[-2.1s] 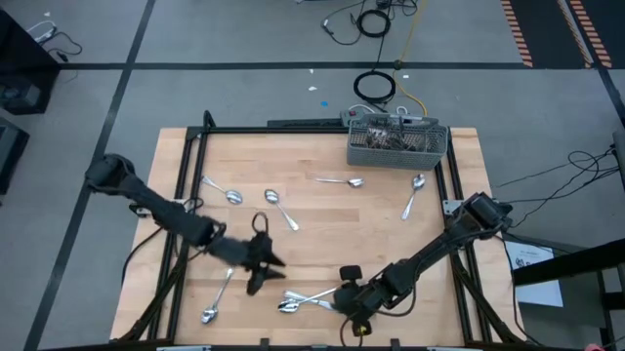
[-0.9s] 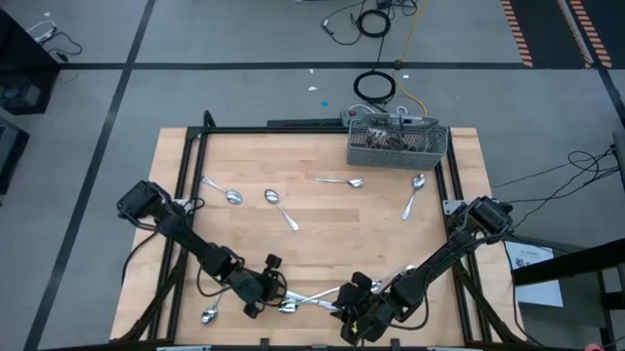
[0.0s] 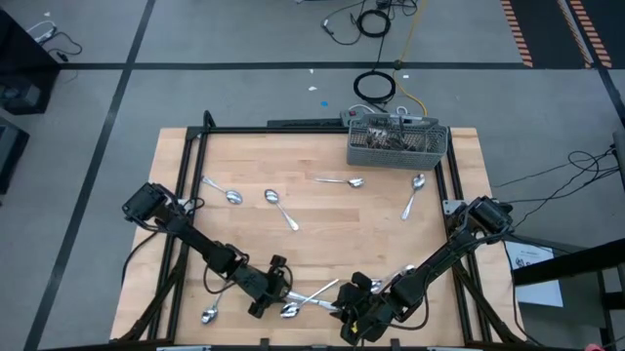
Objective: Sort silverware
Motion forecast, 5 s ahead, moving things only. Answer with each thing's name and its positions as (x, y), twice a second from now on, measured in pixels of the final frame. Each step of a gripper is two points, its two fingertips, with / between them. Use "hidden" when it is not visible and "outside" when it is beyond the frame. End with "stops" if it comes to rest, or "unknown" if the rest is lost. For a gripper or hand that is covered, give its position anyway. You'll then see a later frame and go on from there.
robot's right gripper: (330, 313)/(332, 305) (330, 314)/(332, 305) (331, 314)/(332, 305) (330, 314)/(332, 306) (333, 317)/(335, 308) (332, 313)/(334, 304) (332, 313)/(334, 304) (337, 311)/(339, 302) (343, 312)/(346, 304) stops

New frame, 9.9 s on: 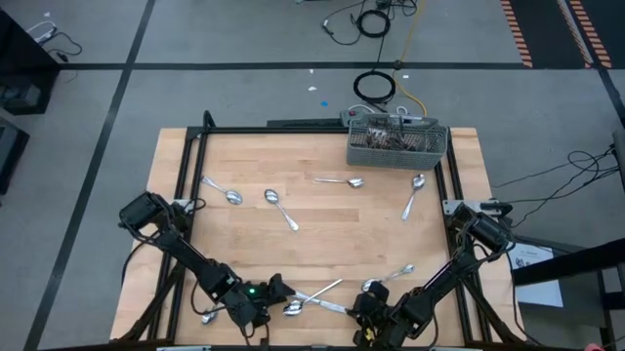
robot's left gripper: (295, 294)/(286, 301) (294, 294)/(285, 300) (296, 285)/(286, 292) (296, 283)/(285, 289) (295, 281)/(284, 286) (295, 277)/(285, 282) (295, 277)/(283, 283) (293, 281)/(282, 285) (296, 285)/(285, 287) (302, 287)/(292, 289) (306, 286)/(296, 288)

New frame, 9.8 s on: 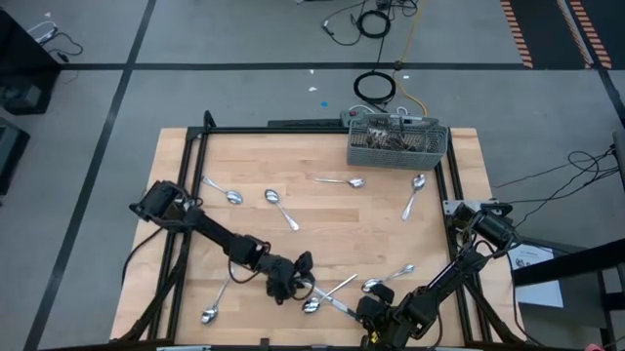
silver table knife: (331, 300) (331, 300) (330, 300) (330, 300) (329, 295) (326, 274) (314, 251) (305, 216) (293, 185) (282, 185) (276, 186)
silver spoon: (327, 294) (327, 294) (326, 294) (326, 294) (326, 290) (332, 279) (343, 288) stops
robot's left gripper: (310, 279)/(298, 286) (306, 278)/(298, 286) (303, 278)/(296, 287) (300, 281)/(297, 285) (305, 276)/(301, 281) (304, 259)/(301, 264) (292, 235)/(289, 240) (284, 204)/(283, 211) (272, 206)/(271, 210) (265, 217)/(263, 222) (258, 214)/(254, 218)
robot's right gripper: (360, 316)/(360, 316) (358, 316)/(358, 316) (357, 315)/(357, 315) (355, 316)/(355, 316) (349, 313)/(351, 308) (343, 307)/(345, 298) (336, 300)/(339, 291) (323, 305)/(325, 296) (308, 284)/(311, 275) (294, 232)/(297, 222) (294, 220)/(294, 201)

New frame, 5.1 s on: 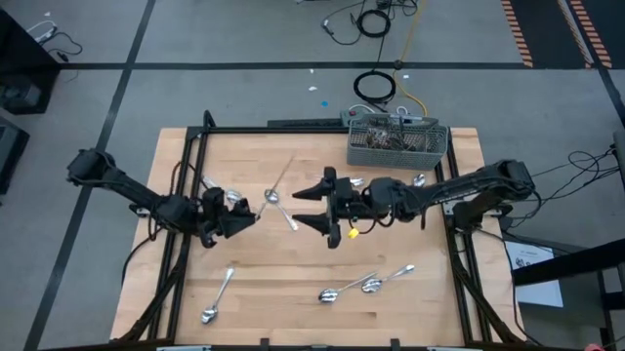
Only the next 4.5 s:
silver table knife: (275, 186) (265, 181) (278, 169) (298, 169) (313, 168) (319, 165) (326, 163) (334, 147) (371, 130) (400, 129)
robot's left gripper: (259, 218)/(255, 221) (252, 215)/(245, 218) (263, 197)/(257, 200) (283, 201)/(278, 204) (300, 203)/(295, 204) (301, 198)/(296, 200) (305, 196)/(299, 198) (309, 192)/(298, 196) (310, 178)/(306, 184) (295, 173)/(298, 181)
robot's right gripper: (293, 216)/(293, 197) (295, 201)/(292, 183) (301, 188)/(294, 171) (312, 189)/(301, 172) (316, 188)/(304, 171) (313, 184)/(306, 173) (309, 178)/(309, 177) (316, 154)/(316, 154) (354, 139)/(354, 138) (387, 138)/(387, 137)

